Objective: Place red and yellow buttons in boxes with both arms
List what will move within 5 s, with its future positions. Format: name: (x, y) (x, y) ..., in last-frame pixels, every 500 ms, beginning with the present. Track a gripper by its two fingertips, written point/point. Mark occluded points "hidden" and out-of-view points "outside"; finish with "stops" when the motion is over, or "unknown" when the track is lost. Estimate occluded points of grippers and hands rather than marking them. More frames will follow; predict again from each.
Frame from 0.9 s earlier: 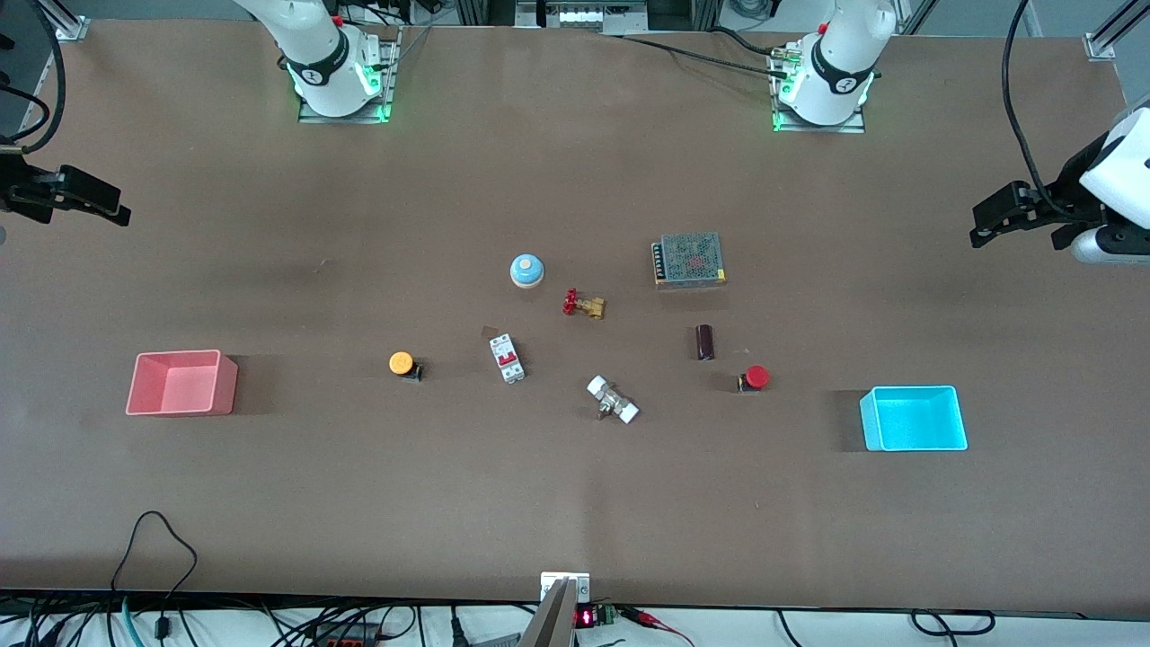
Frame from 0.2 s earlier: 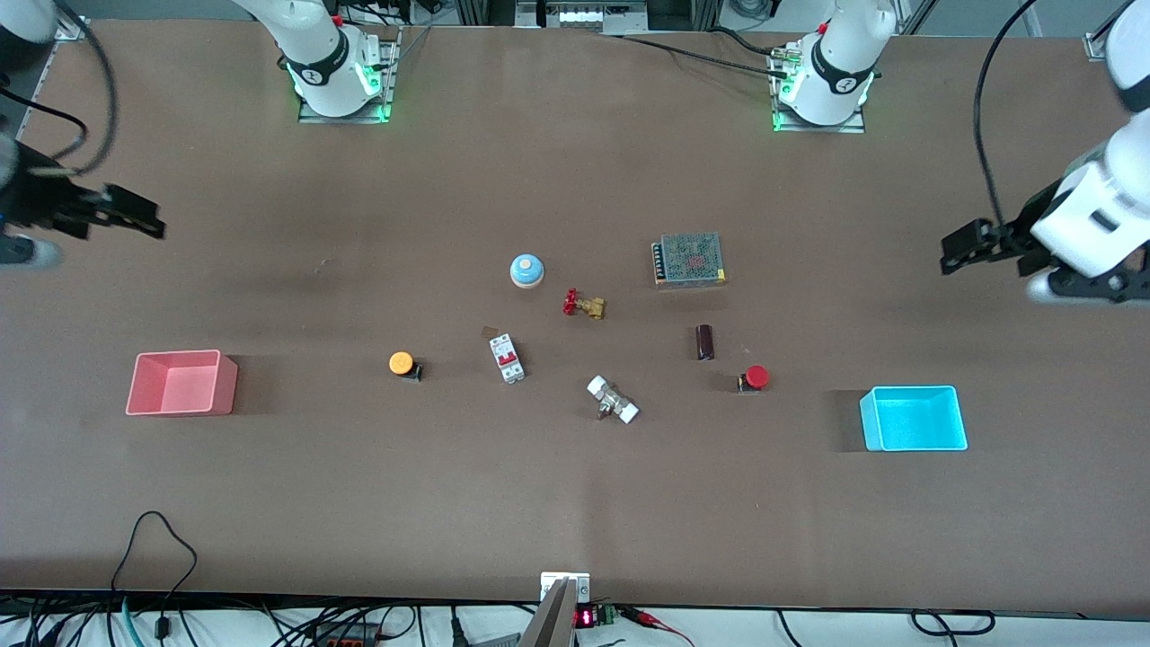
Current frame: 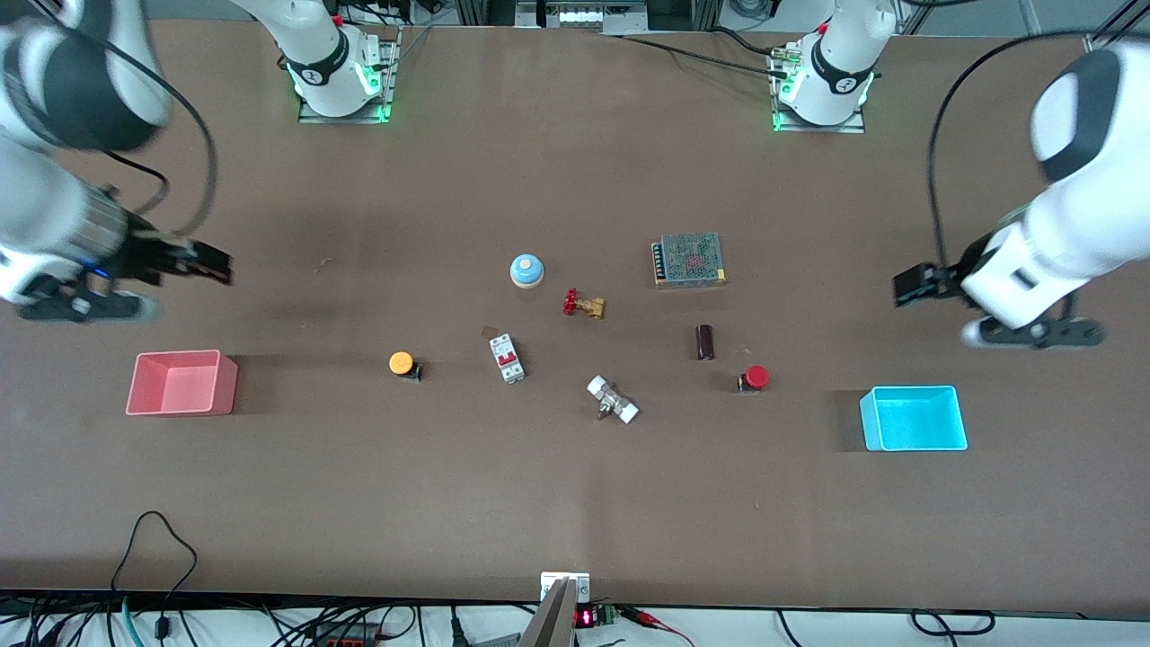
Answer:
red button: (753, 377) (753, 377) (753, 377) (753, 377) (753, 377) (753, 377) (780, 384) (881, 396) (922, 402) (918, 406) (914, 410)
robot's left gripper: (896, 302)/(962, 303) (792, 355)/(849, 349) (740, 382)/(790, 371) (734, 375)/(780, 365) (737, 379)/(772, 370) (739, 378)/(761, 372) (769, 387)/(790, 382) (875, 396)/(899, 393) (917, 395)/(941, 395) (909, 405)/(930, 405) (900, 413)/(941, 413)
robot's right gripper: (165, 282)/(229, 281) (299, 353)/(354, 350) (354, 370)/(407, 365) (367, 375)/(418, 370) (374, 374)/(423, 369) (380, 373)/(427, 368) (384, 372)/(428, 368) (388, 371)/(425, 368) (394, 372)/(416, 370) (280, 379)/(306, 381) (150, 369)/(177, 370)

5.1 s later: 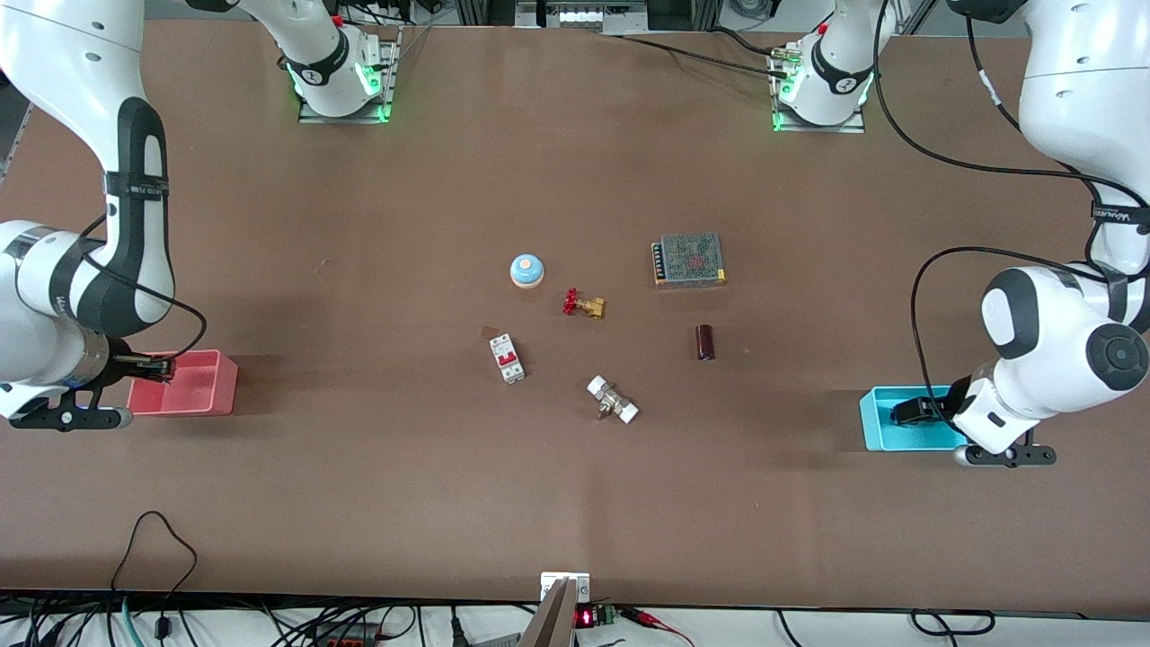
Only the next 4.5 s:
robot's left gripper: (901, 420)/(950, 419) (918, 401)/(976, 403) (938, 332)/(1007, 335) (970, 281)/(1047, 283) (964, 253)/(1040, 257) (961, 255)/(1036, 259) (963, 254)/(1039, 258) (962, 246)/(1036, 250) stops
robot's right gripper: (140, 371)/(168, 372) (148, 385)/(175, 384) (164, 385)/(188, 385) (174, 387)/(198, 386) (181, 387)/(204, 387) (162, 390)/(208, 388) (105, 368)/(163, 363) (113, 330)/(173, 320) (72, 286)/(141, 281) (36, 231)/(108, 232)

